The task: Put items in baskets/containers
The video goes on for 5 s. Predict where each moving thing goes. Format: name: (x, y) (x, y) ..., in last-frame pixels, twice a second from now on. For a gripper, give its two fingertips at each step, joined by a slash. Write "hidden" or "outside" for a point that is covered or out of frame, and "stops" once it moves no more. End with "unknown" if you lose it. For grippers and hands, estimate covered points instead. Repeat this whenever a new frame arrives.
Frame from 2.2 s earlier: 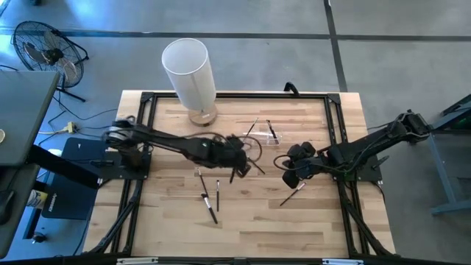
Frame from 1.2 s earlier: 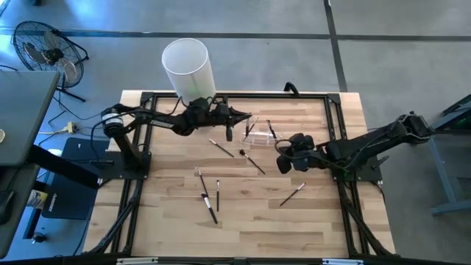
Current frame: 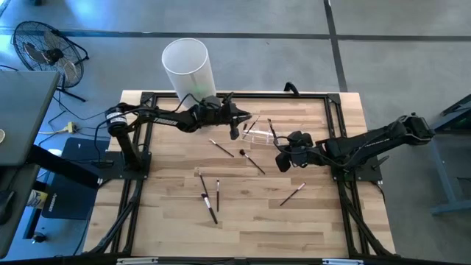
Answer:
thin black makeup brush: (293, 194) (293, 194) (293, 194) (293, 194) (293, 194) (293, 194) (293, 194) (293, 194) (291, 194) (282, 192) (273, 191)
robot's left gripper: (250, 114)/(251, 117) (256, 117)/(258, 123) (245, 150)/(246, 151) (235, 170)/(235, 170) (203, 161)/(203, 161) (194, 157)/(194, 157) stops
robot's right gripper: (278, 148)/(278, 147) (278, 154)/(278, 154) (279, 162)/(279, 162) (280, 165)/(280, 165) (277, 174)/(277, 174) (296, 185)/(298, 185) (304, 181)/(311, 183) (303, 182)/(310, 184) (303, 183)/(304, 183) (301, 181)/(301, 181) (280, 171)/(280, 171)

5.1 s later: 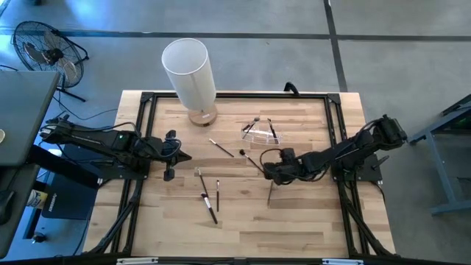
thin black makeup brush: (271, 191) (257, 160) (260, 131) (263, 127) (260, 130) stops
robot's left gripper: (191, 158)/(191, 158) (192, 152)/(192, 152) (194, 143)/(194, 143) (194, 143)/(194, 143) (194, 143)/(194, 143) (194, 141)/(195, 146) (192, 131)/(196, 135) (192, 156)/(198, 157) (193, 166)/(199, 165) stops
robot's right gripper: (274, 169)/(274, 169) (255, 146)/(255, 146) (262, 106)/(262, 106) (260, 110)/(260, 110) (256, 113)/(260, 109) (260, 141)/(260, 141) (274, 168)/(274, 168) (284, 175)/(284, 174) stops

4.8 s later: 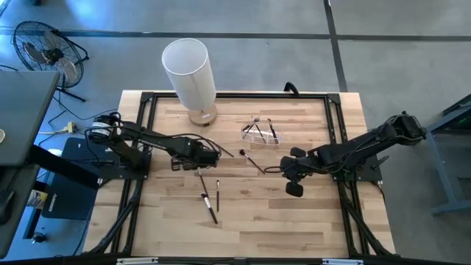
thin black makeup brush: (203, 183) (203, 183) (203, 183) (204, 180) (216, 169) (237, 147) (257, 125) (262, 127) (263, 132) stops
robot's left gripper: (196, 165)/(202, 164) (196, 168)/(201, 167) (197, 169)/(198, 169) (197, 168)/(197, 168) (220, 144)/(220, 144) (246, 105)/(246, 105) (264, 107)/(264, 107) (268, 112)/(268, 112) (266, 112)/(267, 117) (260, 118)/(262, 123) (239, 164)/(239, 164)
robot's right gripper: (283, 176)/(283, 176) (283, 176)/(283, 176) (283, 176)/(283, 176) (283, 176)/(283, 176) (283, 176)/(283, 176) (281, 170)/(281, 170) (280, 166)/(280, 166) stops

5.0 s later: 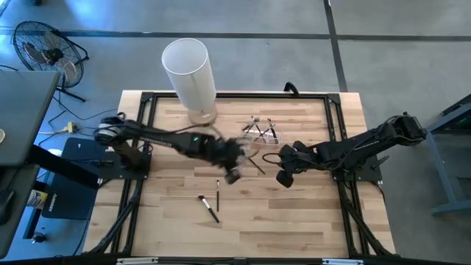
robot's left gripper: (239, 164)/(239, 164) (209, 169)/(209, 169) (194, 162)/(194, 162) stops
robot's right gripper: (278, 165)/(278, 164) (261, 160)/(261, 160) (245, 154)/(245, 154) (235, 154)/(235, 154) (234, 152)/(234, 152) (235, 149)/(235, 149) (242, 158)/(242, 158) (241, 156)/(244, 153) (241, 156)/(244, 151) (243, 158)/(244, 157) (244, 157)/(244, 157)

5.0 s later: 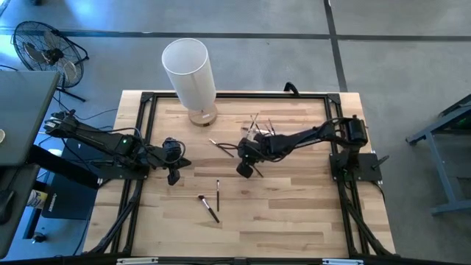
black makeup brush with fluffy head: (252, 164) (252, 164) (252, 164) (252, 164) (252, 164) (253, 161) (262, 148) (266, 139) (269, 133) (272, 127) (272, 127)
robot's left gripper: (191, 163)/(191, 163) (191, 163)/(191, 163) (191, 163)/(191, 163) (191, 163)/(191, 163) (191, 163)/(191, 163) (191, 163)/(191, 163) (192, 160)/(192, 160) (194, 151)/(194, 151) stops
robot's right gripper: (244, 157)/(244, 157) (244, 162)/(244, 162) (246, 163)/(247, 162) (243, 162)/(246, 157) (238, 156)/(240, 153) (235, 162)/(235, 162) (248, 139)/(248, 139) (271, 112)/(271, 112) (266, 100)/(266, 100) (267, 111)/(267, 111) (267, 113)/(269, 109)

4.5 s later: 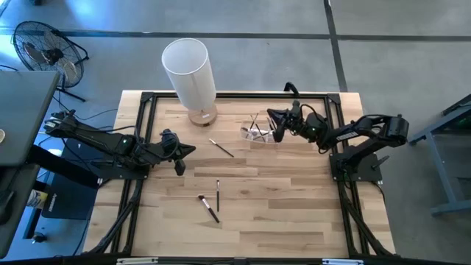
thick makeup brush with silver ferrule: (209, 209) (209, 209) (209, 209) (209, 209) (209, 209) (209, 209) (209, 208) (212, 205) (215, 201) (222, 186) (232, 163)
robot's left gripper: (195, 147)/(195, 147) (196, 148)/(196, 148) (195, 146)/(197, 151) (203, 147)/(206, 151) (204, 165)/(210, 165) (200, 195)/(206, 193) (200, 200)/(206, 198) (198, 196)/(201, 196) (209, 179)/(209, 179) (224, 134)/(224, 134) (216, 107)/(216, 107)
robot's right gripper: (267, 111)/(267, 111) (267, 113)/(269, 109) (262, 141)/(263, 135) (281, 161)/(282, 159) (297, 165)/(298, 163) (296, 166)/(297, 164) (294, 165)/(295, 163) (293, 164)/(294, 163) (292, 165)/(292, 164) (288, 165)/(289, 164) (283, 158)/(283, 157)

